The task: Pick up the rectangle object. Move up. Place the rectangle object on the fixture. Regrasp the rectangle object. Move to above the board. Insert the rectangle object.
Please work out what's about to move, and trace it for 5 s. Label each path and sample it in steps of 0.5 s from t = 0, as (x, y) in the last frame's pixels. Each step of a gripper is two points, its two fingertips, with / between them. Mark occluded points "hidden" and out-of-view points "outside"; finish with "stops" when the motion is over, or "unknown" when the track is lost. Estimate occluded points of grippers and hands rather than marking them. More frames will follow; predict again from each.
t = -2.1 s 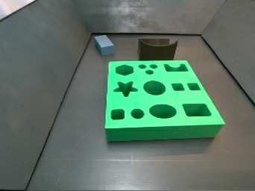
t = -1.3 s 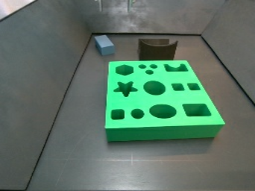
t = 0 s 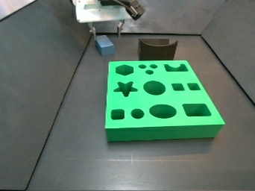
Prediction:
blue rectangular block: (104, 45) (104, 45) (104, 44) (104, 43) (104, 38) (103, 28) (103, 16) (103, 4) (106, 0) (115, 1) (128, 1)
gripper: (118, 37)/(98, 39) (113, 43)/(93, 45) (107, 44)/(98, 45) (107, 42)/(98, 43) (107, 37)/(98, 38) (107, 27)/(97, 28) (106, 15)/(96, 16) outside/(94, 1) outside outside outside/(125, 1)

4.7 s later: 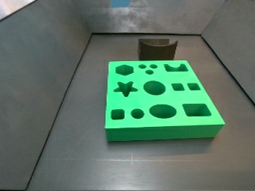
blue rectangular block: (120, 1) (133, 2) (145, 0) (152, 0) (159, 1) (159, 16) (158, 34) (158, 40) (158, 42) stops
gripper: outside (141, 1)/(129, 2) (149, 2)/(137, 2) (157, 2)/(145, 2) (165, 3)/(153, 3) (162, 24)/(152, 24) (161, 43)/(151, 43) (162, 48)/(152, 48) (170, 40)/(148, 40) (174, 23)/(149, 22) (179, 8)/(152, 6)

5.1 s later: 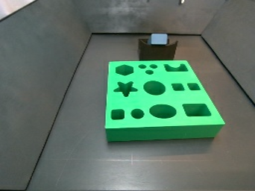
blue rectangular block: (157, 43) (157, 43) (157, 43) (157, 43) (157, 43) (157, 43) (157, 43) (157, 43) (157, 43) (156, 43) (156, 32)
gripper: (181, 4)/(152, 1) (182, 2)/outside (181, 2)/outside outside outside outside (172, 11)/(146, 9) (169, 29)/(145, 29) (168, 40)/(145, 41) (168, 41)/(145, 41) (162, 31)/(152, 31)

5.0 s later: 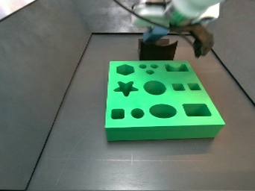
blue rectangular block: (156, 32) (158, 14) hidden hidden hidden (125, 0) (122, 0) (118, 1) (129, 5) (146, 9) (159, 25)
gripper: (162, 31)/(152, 31) (165, 11)/(154, 12) outside outside outside outside outside outside outside outside (177, 4)/(151, 4)

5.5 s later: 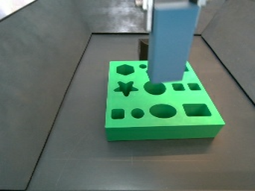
blue rectangular block: (173, 41) (181, 48) (192, 54) (201, 60) (207, 69) (208, 75) (208, 81) (207, 87) (204, 94) (200, 101) (198, 106)
gripper: (184, 29)/(158, 31) (192, 35)/(166, 37) (203, 40)/(179, 43) (211, 46)/(189, 50) (216, 56)/(195, 59) (220, 65)/(199, 69) (217, 72)/(197, 75) (217, 76)/(196, 79) (216, 82)/(196, 85) (208, 92)/(189, 94) (206, 99)/(188, 100)

